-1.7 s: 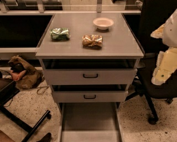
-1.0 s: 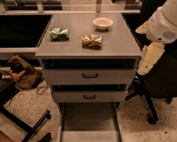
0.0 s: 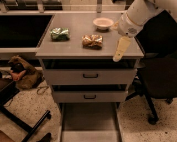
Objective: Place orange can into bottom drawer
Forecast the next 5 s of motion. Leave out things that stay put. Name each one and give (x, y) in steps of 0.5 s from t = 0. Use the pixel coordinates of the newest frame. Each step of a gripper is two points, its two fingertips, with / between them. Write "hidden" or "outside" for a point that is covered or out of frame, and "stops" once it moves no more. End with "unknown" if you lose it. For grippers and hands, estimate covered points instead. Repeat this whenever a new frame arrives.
robot gripper with yellow fingers: (116, 60)/(111, 29) (112, 60)/(107, 30) (108, 60)/(103, 31) (104, 59)/(100, 31) (103, 57)/(98, 29) (101, 55)/(97, 28) (100, 54)/(96, 26) (99, 53)/(94, 25) (97, 53)/(92, 27) (96, 51)/(92, 29) (95, 49)/(92, 32)

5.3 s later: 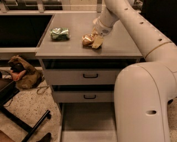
crushed orange can: (92, 40) (95, 39) (98, 37) (100, 37) (103, 43) (107, 56) (110, 80) (109, 83) (106, 93) (101, 100) (100, 103)
robot gripper with yellow fingers: (94, 47)/(93, 34) (97, 46)/(95, 32) (100, 46)/(100, 31) (100, 48)/(102, 31) (103, 54)/(105, 36) (107, 67)/(110, 49) (110, 89)/(113, 73) (108, 92)/(111, 77) (105, 100)/(108, 88) (100, 108)/(103, 95) (99, 110)/(102, 98)

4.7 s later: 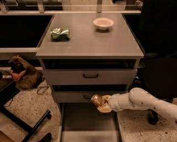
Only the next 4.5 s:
crushed orange can: (100, 102) (100, 103) (98, 109) (96, 116) (95, 118) (93, 120) (89, 125) (88, 127) stops
robot gripper with yellow fingers: (99, 110)/(102, 97) (99, 111)/(102, 99) (98, 116)/(100, 105) (95, 122)/(98, 112) (94, 125)/(97, 115) (92, 127)/(95, 117) (88, 130)/(90, 122) (87, 133)/(89, 124) stops

